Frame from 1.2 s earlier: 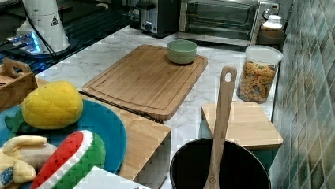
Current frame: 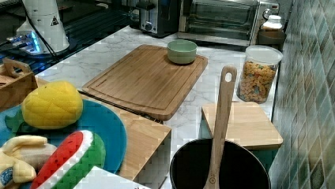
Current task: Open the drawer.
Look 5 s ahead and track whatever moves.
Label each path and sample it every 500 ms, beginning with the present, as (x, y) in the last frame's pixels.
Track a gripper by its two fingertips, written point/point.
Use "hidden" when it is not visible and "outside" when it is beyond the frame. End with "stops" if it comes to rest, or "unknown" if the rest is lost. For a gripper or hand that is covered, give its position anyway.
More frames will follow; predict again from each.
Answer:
wooden drawer with black handle: (75, 142) (75, 142) (75, 142) (75, 142) (75, 142) (75, 142) (75, 142) (75, 142) (75, 142) (88, 129) (110, 106)
black robot gripper: outside outside outside (106, 101)/(133, 89) (109, 103)/(135, 93) (110, 106)/(135, 99) (108, 109)/(134, 104) (107, 111)/(133, 109) (106, 112)/(135, 114) (118, 102)/(147, 105) (138, 87)/(166, 89)

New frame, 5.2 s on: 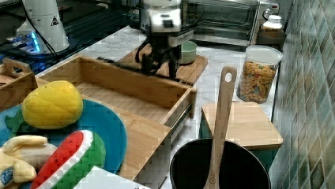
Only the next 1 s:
wooden drawer with black handle: (118, 97) (125, 90) (128, 86)
wooden cabinet: (76, 154) (79, 150) (82, 148)
blue plate: (55, 149) (59, 146) (61, 144)
yellow plush pineapple: (48, 107) (52, 104) (54, 103)
plush watermelon slice: (70, 163) (75, 160) (79, 158)
plush peeled banana: (21, 161) (26, 158) (29, 156)
black robot gripper: (146, 80)/(173, 82) (153, 73)/(174, 74) (157, 68)/(174, 69)

